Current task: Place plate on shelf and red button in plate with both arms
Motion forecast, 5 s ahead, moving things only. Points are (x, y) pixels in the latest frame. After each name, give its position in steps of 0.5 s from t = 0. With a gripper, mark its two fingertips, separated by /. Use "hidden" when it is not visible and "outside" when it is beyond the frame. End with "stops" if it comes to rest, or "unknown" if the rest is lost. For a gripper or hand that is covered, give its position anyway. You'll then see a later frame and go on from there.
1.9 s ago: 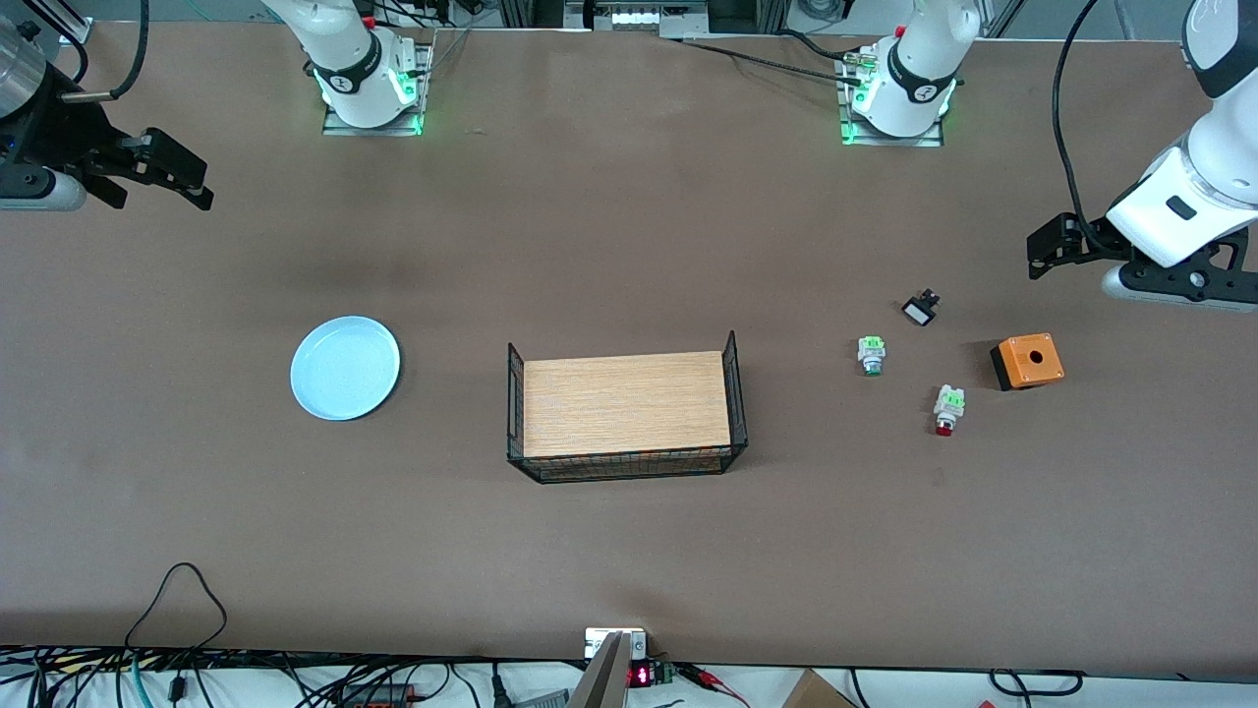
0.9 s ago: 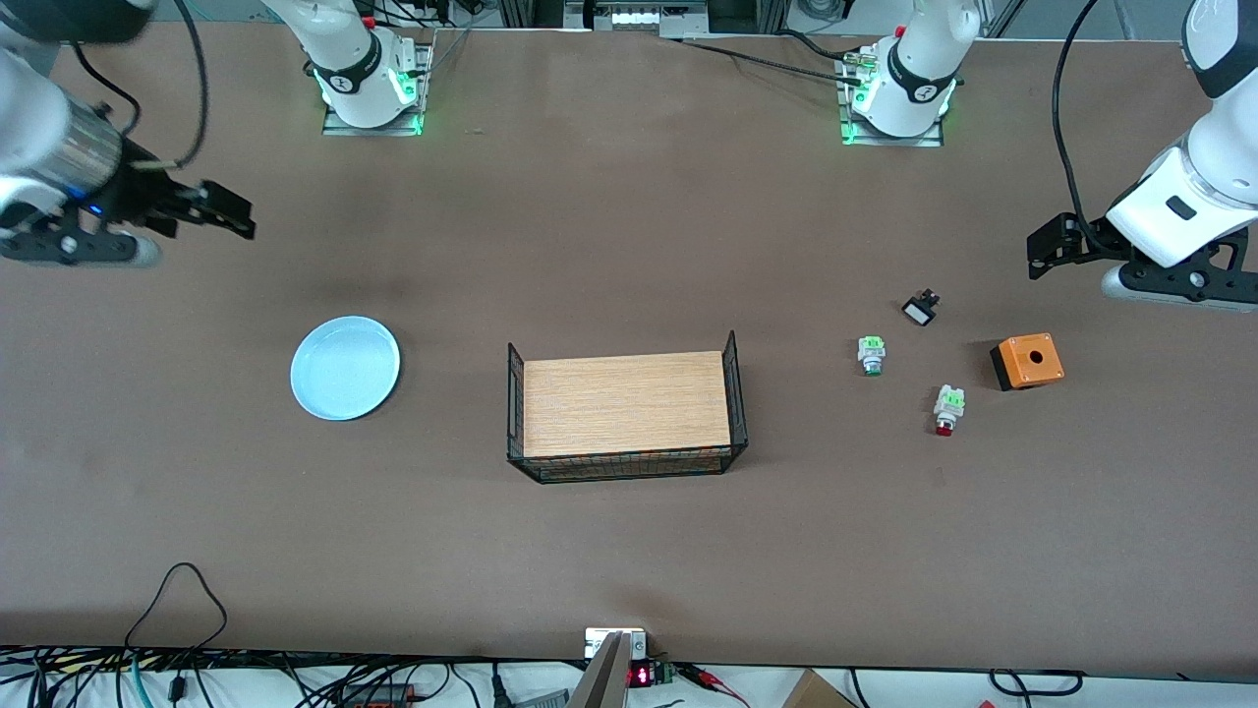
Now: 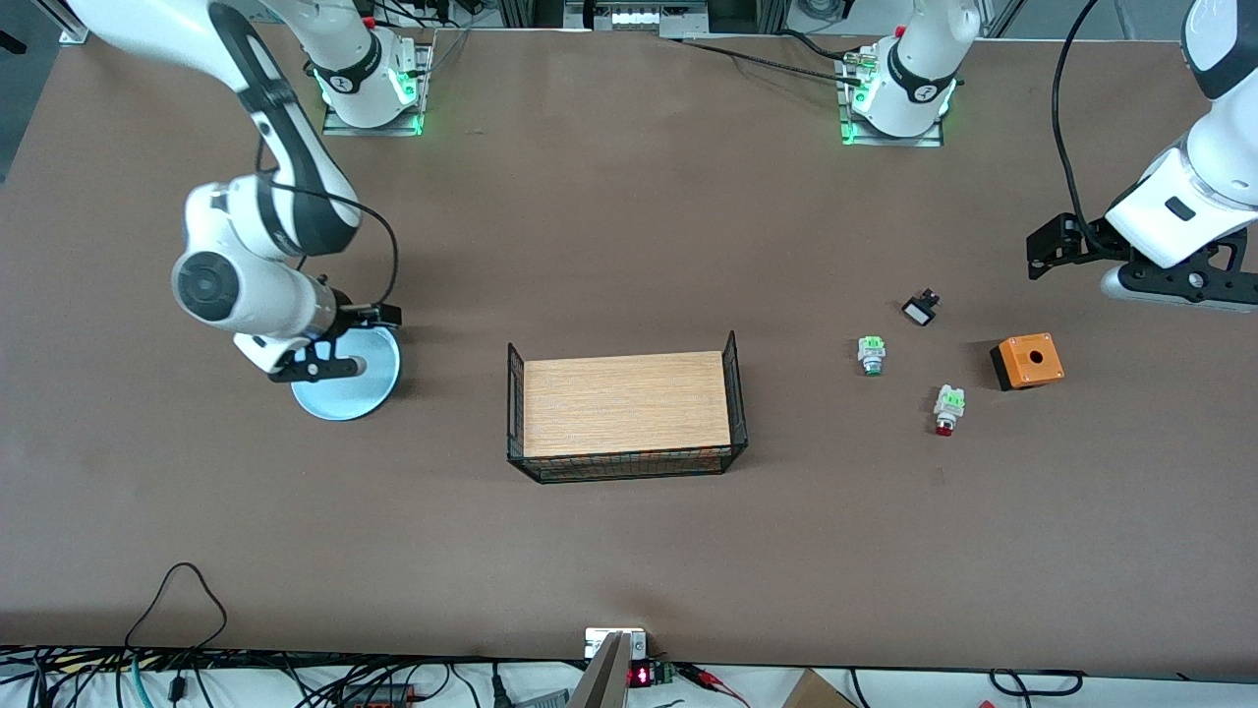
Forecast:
light blue plate: (344, 368) (344, 368) (343, 367) (341, 373) (338, 398) (384, 381) (504, 334) (590, 336) (625, 365) (629, 375) (629, 377)
robot's left gripper: (1033, 273)/(1114, 282) (1040, 274)/(1120, 282) (1040, 274)/(1120, 282) (1040, 274)/(1120, 282) (1040, 274)/(1120, 282) (1040, 274)/(1120, 282) (1040, 274)/(1120, 282) (1029, 272)/(1107, 280) (983, 347)/(1046, 356) (937, 402)/(990, 414) (917, 401)/(962, 414)
robot's right gripper: (338, 326)/(390, 322) (369, 349)/(415, 340) (387, 349)/(402, 346) (391, 350)/(393, 350) (375, 354)/(377, 353) (415, 323)/(417, 321) (517, 271)/(518, 270) (595, 267)/(595, 266) (619, 310)/(619, 309) (620, 328)/(618, 317) (593, 344)/(598, 296)

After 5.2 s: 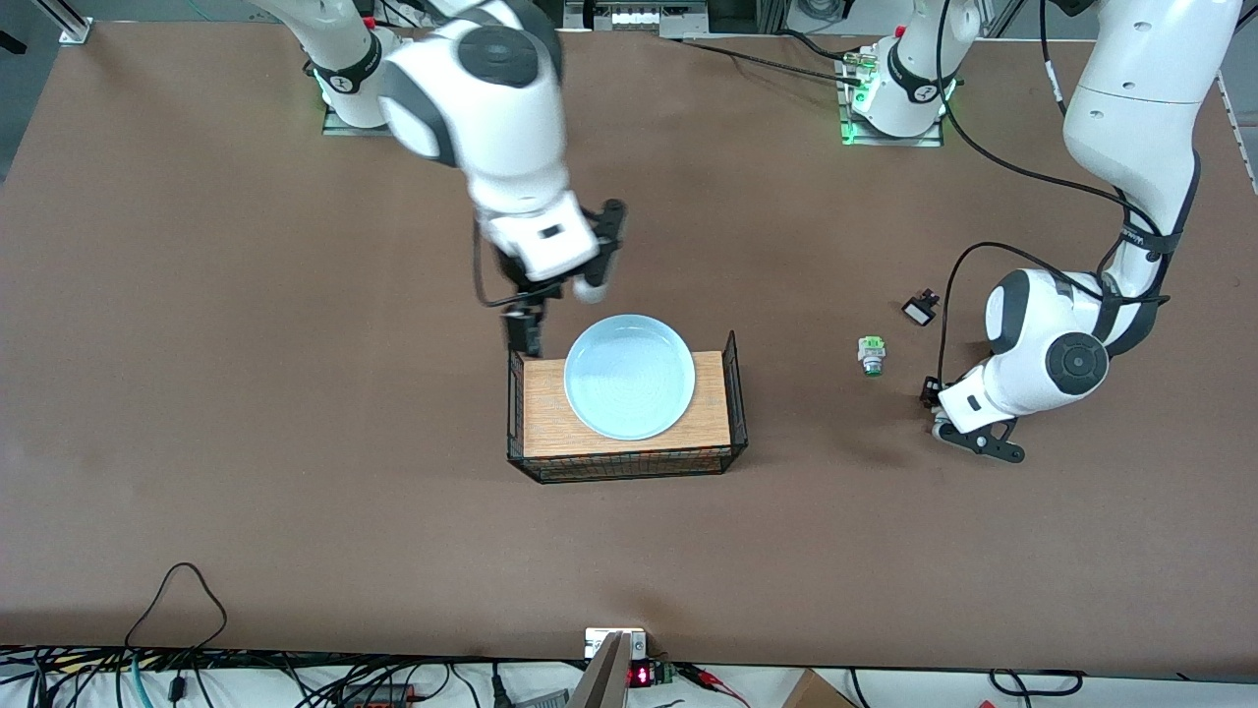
red button with white and green body: hidden hidden (910, 385) hidden hidden hidden hidden (647, 387) stops
robot's left gripper: (927, 403)/(957, 412) (939, 401)/(962, 408) (905, 369)/(931, 381) (741, 324)/(768, 337) (631, 356)/(658, 364) (630, 375)/(655, 382) (630, 362)/(690, 378) (796, 304)/(870, 309) (931, 304)/(1010, 313) (1035, 274)/(1116, 280) (1022, 262)/(1103, 270)
robot's right gripper: (531, 354)/(551, 300) (354, 359)/(417, 312) (220, 313)/(303, 289) (159, 269)/(237, 266) (131, 246)/(209, 248) (129, 234)/(207, 235) (116, 222)/(194, 224) (120, 211)/(197, 214) (118, 201)/(197, 203) (112, 184)/(193, 187) (109, 186)/(191, 189)

